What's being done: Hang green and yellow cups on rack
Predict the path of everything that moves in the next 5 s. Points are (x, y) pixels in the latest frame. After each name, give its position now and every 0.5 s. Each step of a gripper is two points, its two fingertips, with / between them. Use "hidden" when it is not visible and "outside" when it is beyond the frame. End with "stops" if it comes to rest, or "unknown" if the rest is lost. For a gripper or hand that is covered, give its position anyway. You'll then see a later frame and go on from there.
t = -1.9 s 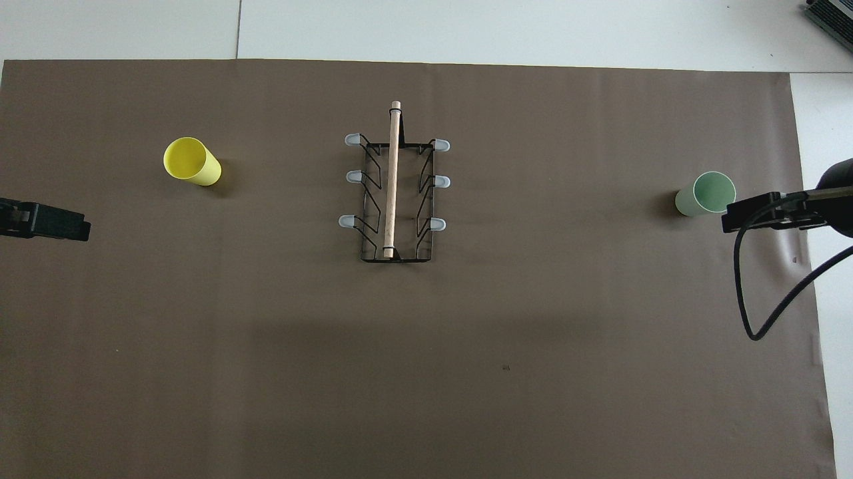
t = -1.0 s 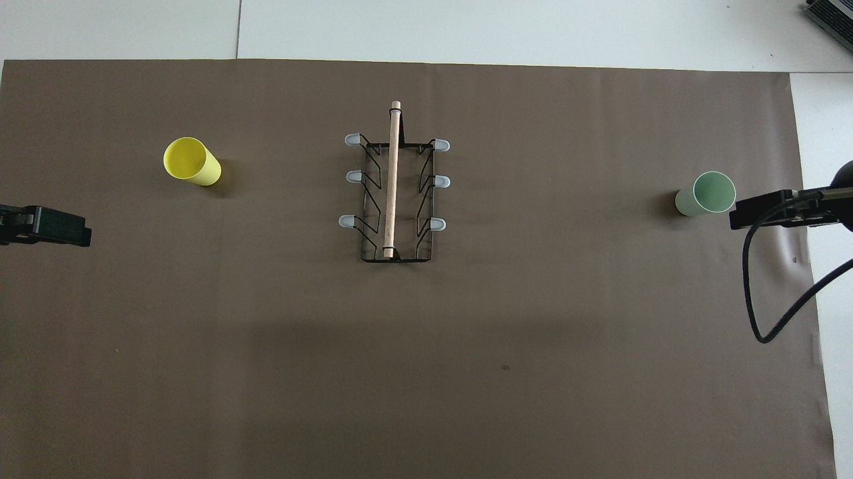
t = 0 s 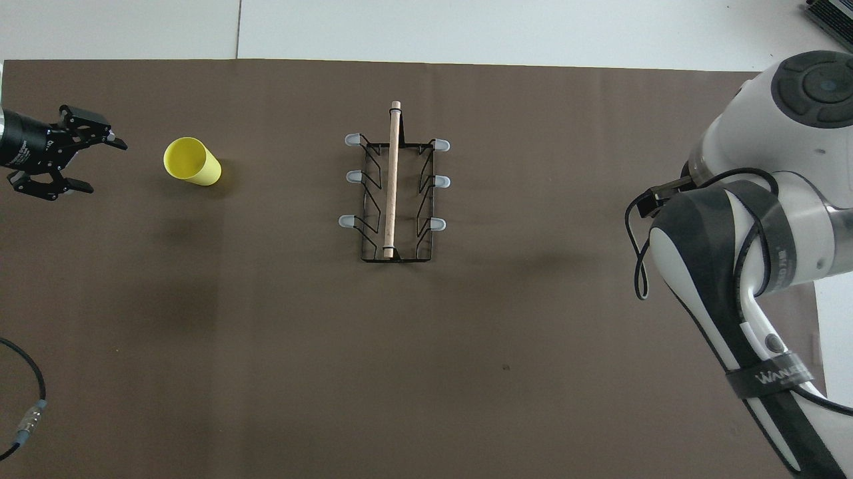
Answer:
robot's left gripper: (121, 145)/(90, 186) (134, 144)/(149, 191) (129, 157)/(157, 196) (142, 159)/(171, 196) (148, 153)/(181, 187) (157, 151)/(191, 183) (168, 150)/(203, 181) (172, 152)/(207, 182) (178, 148)/(213, 179) (189, 148)/(214, 172) (185, 129)/(205, 160)
robot's right gripper: (718, 193)/(656, 209) (730, 184)/(687, 230) (678, 179)/(658, 230) (631, 181)/(618, 228) (622, 185)/(620, 230) (643, 189)/(648, 233) (666, 193)/(674, 237) (688, 191)/(702, 234) (679, 183)/(697, 224) (692, 177)/(711, 218) (697, 171)/(718, 211)

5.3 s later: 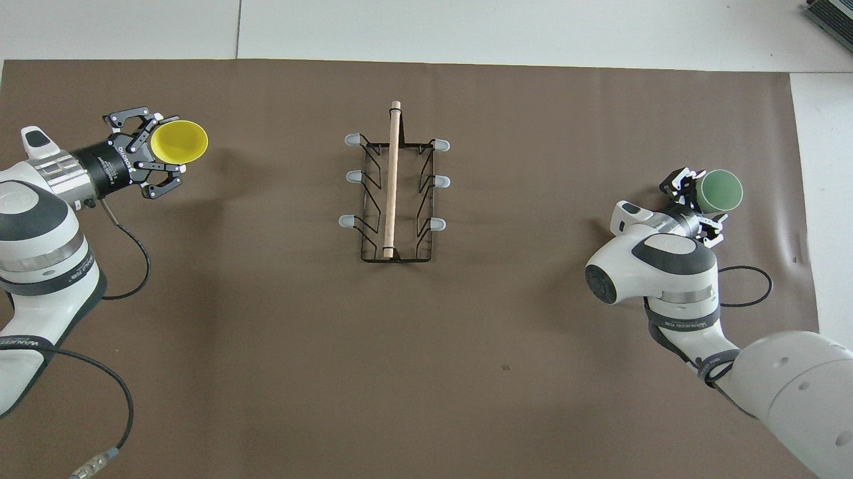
yellow cup: (179, 142) (179, 132) (218, 130) (284, 140) (310, 161) (323, 178) (326, 182) (321, 178) (325, 184) (333, 194) (338, 190)
pale green cup: (714, 193) (719, 195) (719, 192) (712, 189) hidden (605, 217) (592, 214) (585, 204) (590, 193) (587, 186) (518, 199)
robot's left gripper: (175, 117)/(191, 152) (171, 100)/(184, 138) (209, 100)/(212, 135) (294, 116)/(286, 146) (322, 146)/(305, 169) (330, 157)/(310, 178) (341, 168)/(319, 186) (336, 162)/(308, 173) (341, 178)/(308, 183) (356, 190)/(321, 189) (359, 190)/(324, 189)
robot's right gripper: (702, 172)/(723, 211) (712, 176)/(726, 203) (695, 173)/(704, 202) (704, 165)/(706, 198) (660, 179)/(655, 212) (616, 190)/(603, 223) (583, 197)/(565, 228) (564, 190)/(550, 222) (579, 173)/(571, 209) (561, 157)/(555, 194) (484, 168)/(472, 203)

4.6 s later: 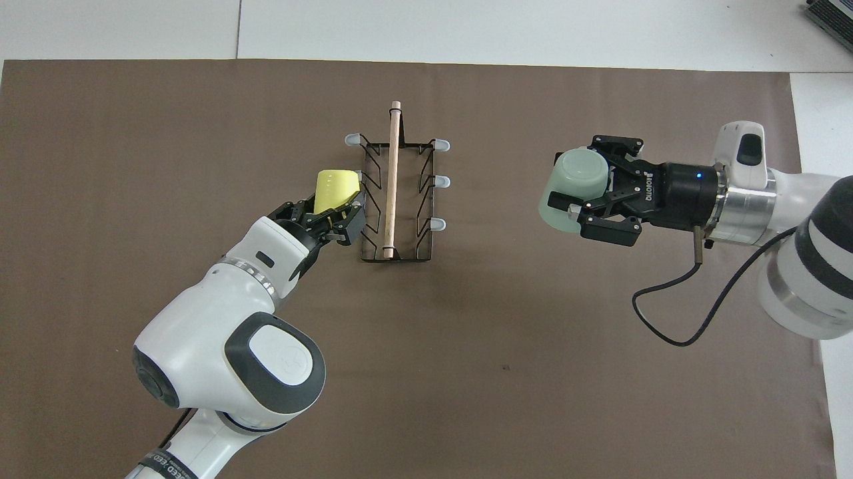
yellow cup: (337, 197) (339, 188) (330, 172) (313, 151) (307, 153) (295, 172) (281, 184) (284, 190) (283, 188) (288, 183) (306, 184)
pale green cup: (574, 190) (496, 203) (444, 211) (433, 216) (429, 220) (430, 223) (431, 225) (432, 222) (430, 225) stops
robot's left gripper: (358, 193)/(324, 191) (360, 188)/(326, 187) (349, 165)/(318, 170) (321, 129)/(299, 147) (311, 127)/(296, 151) (306, 163)/(282, 182) (293, 164)/(267, 189) (297, 174)/(267, 201) (304, 174)/(272, 203) (306, 170)/(270, 195) (322, 173)/(285, 194)
robot's right gripper: (549, 163)/(543, 199) (450, 176)/(435, 211) (436, 183)/(422, 214) (426, 184)/(411, 215) (421, 194)/(405, 224) (428, 191)/(406, 234) (430, 193)/(408, 235) (440, 198)/(419, 240) (465, 187)/(443, 231) (489, 186)/(471, 235) (556, 175)/(542, 227)

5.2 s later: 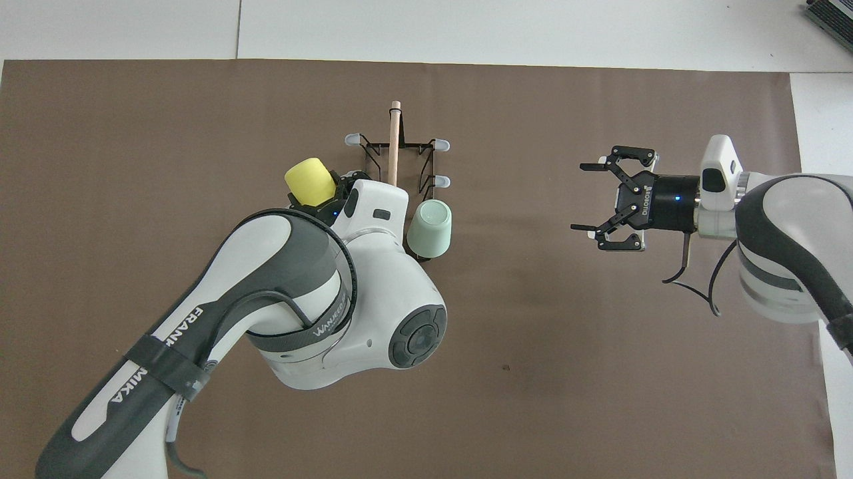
yellow cup: (313, 185) (326, 194) (337, 207) (349, 222) stops
robot's left gripper: (331, 176)/(294, 196) (343, 184)/(307, 205) (352, 196)/(318, 218) (366, 202)/(318, 232) (362, 194)/(312, 227) (320, 156)/(263, 188) (242, 140)/(180, 160) (184, 171)/(118, 171) (107, 219)/(33, 212) (103, 221)/(28, 215) (103, 226)/(28, 220)
robot's right gripper: (584, 170)/(576, 224) (627, 175)/(625, 230) (664, 180)/(667, 237) (687, 183)/(691, 241) (726, 190)/(728, 250) (766, 203)/(756, 262) (763, 211)/(729, 258) (763, 235)/(704, 259) (729, 255)/(659, 256) (772, 258)/(694, 256) (789, 249)/(715, 245)

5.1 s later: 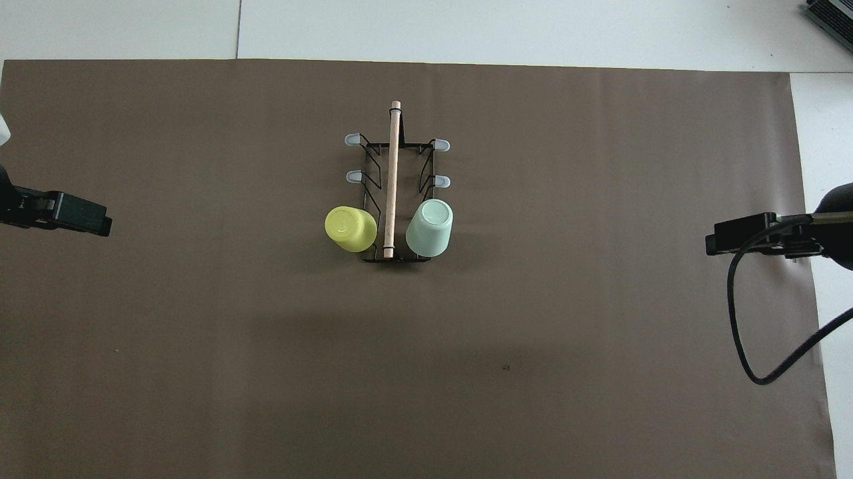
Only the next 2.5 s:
robot's right gripper: (786, 249)/(712, 246) (781, 236)/(711, 234) (773, 235)/(702, 234) stops

